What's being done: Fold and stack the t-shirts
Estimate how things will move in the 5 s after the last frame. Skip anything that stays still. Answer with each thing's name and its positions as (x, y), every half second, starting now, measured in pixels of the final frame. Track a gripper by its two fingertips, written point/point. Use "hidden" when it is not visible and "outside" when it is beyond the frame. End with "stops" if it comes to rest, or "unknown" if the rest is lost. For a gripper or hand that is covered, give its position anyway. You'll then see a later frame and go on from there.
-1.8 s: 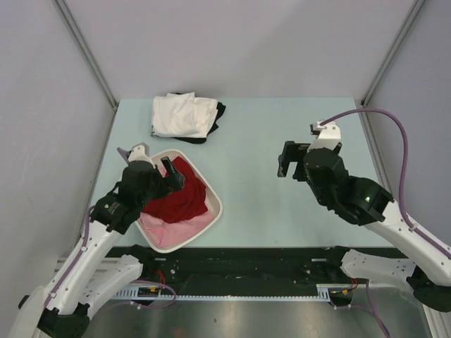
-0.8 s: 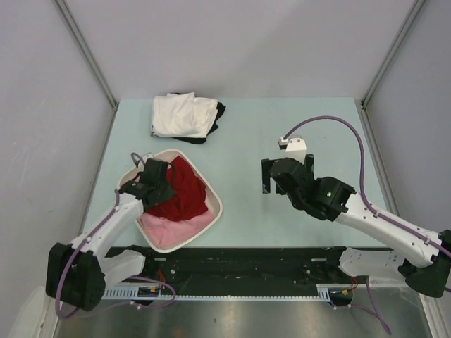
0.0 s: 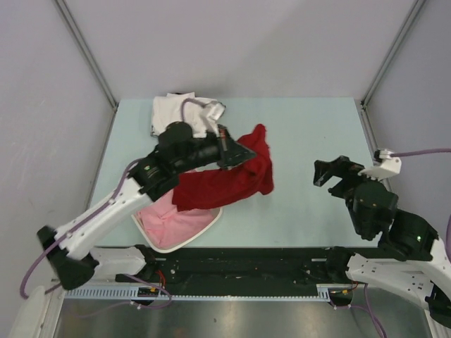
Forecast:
red t-shirt: (230, 176) (274, 198) (276, 210) (276, 210) (276, 209) (293, 203) (305, 199) (304, 200) stops
white plastic basket: (170, 200) (170, 200) (170, 200) (170, 200) (170, 200) (170, 200) (167, 199) (153, 195) (133, 193) (121, 193) (121, 193)
pink t-shirt: (173, 204) (173, 204) (173, 204) (173, 204) (173, 204) (173, 204) (170, 203) (156, 198) (137, 194) (127, 194) (127, 194)
robot's left gripper: (255, 152)/(255, 152) (318, 175)/(318, 176) (260, 194)/(280, 203) (210, 217)/(233, 221) (208, 225)/(231, 229) (211, 220)/(235, 224) (214, 212)/(237, 215) (204, 208)/(206, 208) (174, 199)/(175, 199) (158, 202)/(181, 197) (170, 193)/(190, 184)
robot's right gripper: (316, 161)/(343, 169) (325, 163)/(352, 173) (297, 169)/(326, 173) (274, 200)/(299, 198) (276, 202)/(283, 202) (307, 191)/(307, 191) (319, 185)/(319, 185) (311, 186)/(311, 186) (301, 186)/(301, 186) stops

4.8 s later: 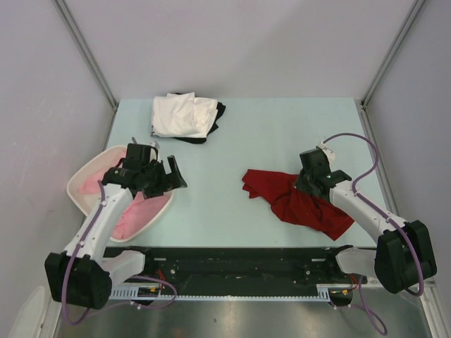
white plastic basket: (121, 193) (121, 193) (119, 197) (113, 208) (113, 208) (113, 208) (125, 195) (134, 184) (135, 184) (121, 183) (108, 186)
pink t-shirt: (127, 194) (127, 194) (125, 198) (119, 210) (119, 210) (119, 210) (130, 197) (139, 186) (139, 186) (125, 185) (113, 187)
robot's left gripper: (164, 193)/(186, 185) (186, 185)/(204, 172) (188, 188)/(205, 173) (164, 204)/(178, 185) (151, 208)/(163, 187) (138, 204)/(144, 180) (139, 187)/(149, 167) (154, 157)/(171, 141) (195, 184)/(215, 174) (180, 177)/(197, 164) (147, 187)/(161, 169)
robot's right gripper: (298, 185)/(298, 185) (295, 186)/(295, 186) (296, 188)/(296, 188) (293, 188)/(293, 188) (293, 186)/(293, 186) (292, 188)/(292, 188) (289, 188)/(289, 188) stops

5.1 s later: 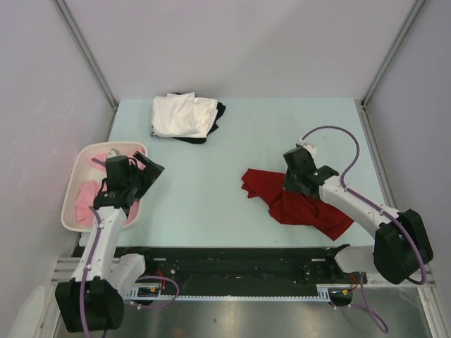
red t-shirt: (300, 200) (253, 148) (271, 216) (270, 221) (269, 224) (265, 219) (239, 188) (257, 190) (286, 203) stops
robot's left gripper: (148, 186)/(162, 168) (156, 187)/(172, 171) (158, 184)/(174, 169) (186, 194)/(204, 183) (186, 195)/(205, 184) (184, 196)/(202, 185) (183, 193)/(200, 183) stops
robot's right gripper: (287, 185)/(287, 185) (255, 102)/(255, 102) (316, 174)/(344, 180) (255, 189)/(279, 185) (239, 208)/(255, 204) (248, 204)/(248, 204) (239, 125)/(239, 125) (332, 162)/(342, 165) (267, 153)/(293, 152) (229, 187)/(248, 179) (218, 206)/(235, 195)

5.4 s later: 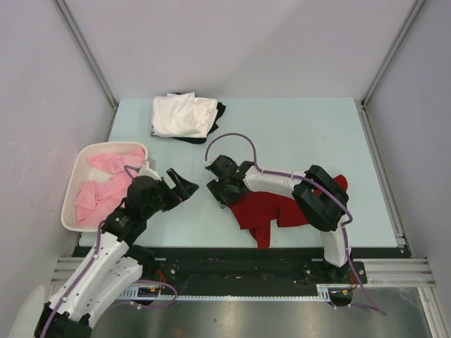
red t-shirt: (286, 203) (283, 191) (279, 179) (290, 170) (294, 178) (296, 182) (296, 182) (286, 177) (270, 165) (309, 170) (293, 193)
robot's left gripper: (180, 195)/(196, 185) (176, 196)/(193, 185) (178, 195)/(193, 184) (191, 192)/(205, 183) (240, 206)/(257, 206) (249, 244)/(268, 248) (262, 243)/(266, 244) (254, 231)/(254, 231) (168, 144)/(168, 144) (142, 144)/(142, 144) (101, 130)/(101, 130)
robot's right gripper: (223, 206)/(235, 197) (230, 201)/(235, 198) (236, 185)/(236, 185) (330, 96)/(330, 96) (338, 110)/(338, 110) (335, 113)/(335, 113) (336, 116)/(336, 116) (341, 114)/(341, 114) (391, 74)/(391, 74) outside outside

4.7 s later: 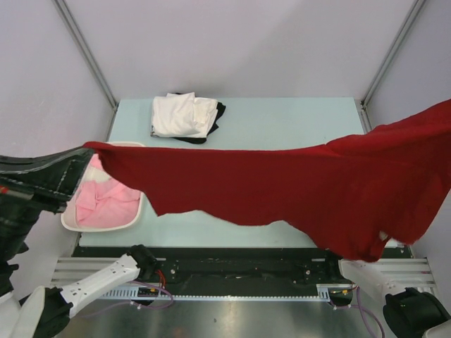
red t-shirt: (310, 183) (277, 203) (260, 201) (256, 182) (249, 164) stops
robot's left gripper: (93, 142)/(93, 142) (161, 124)/(161, 124) (179, 149)/(179, 149) (179, 119)/(179, 119) (178, 99)/(178, 99) (148, 107)/(163, 93) (169, 171)/(184, 159) (177, 200)/(194, 189) (182, 201)/(199, 191) stops
robot's right gripper: outside (427, 64)/(427, 64) (337, 102)/(337, 102) (327, 88)/(327, 88) (318, 73)/(318, 73) (310, 67)/(331, 78) (293, 140)/(318, 148) (288, 209)/(305, 217) (301, 223)/(314, 233) (311, 213)/(311, 213) (300, 201)/(312, 209)

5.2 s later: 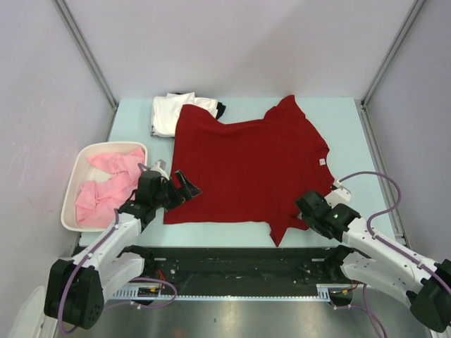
robot's right gripper: (305, 214)/(316, 222) (310, 223)/(310, 223) (303, 199)/(313, 206) (303, 221)/(315, 229) (306, 224)/(306, 224) (307, 195)/(308, 196) (295, 191)/(317, 204) (297, 215)/(315, 223) (300, 218)/(314, 225) (302, 215)/(305, 217) (307, 222)/(307, 222)

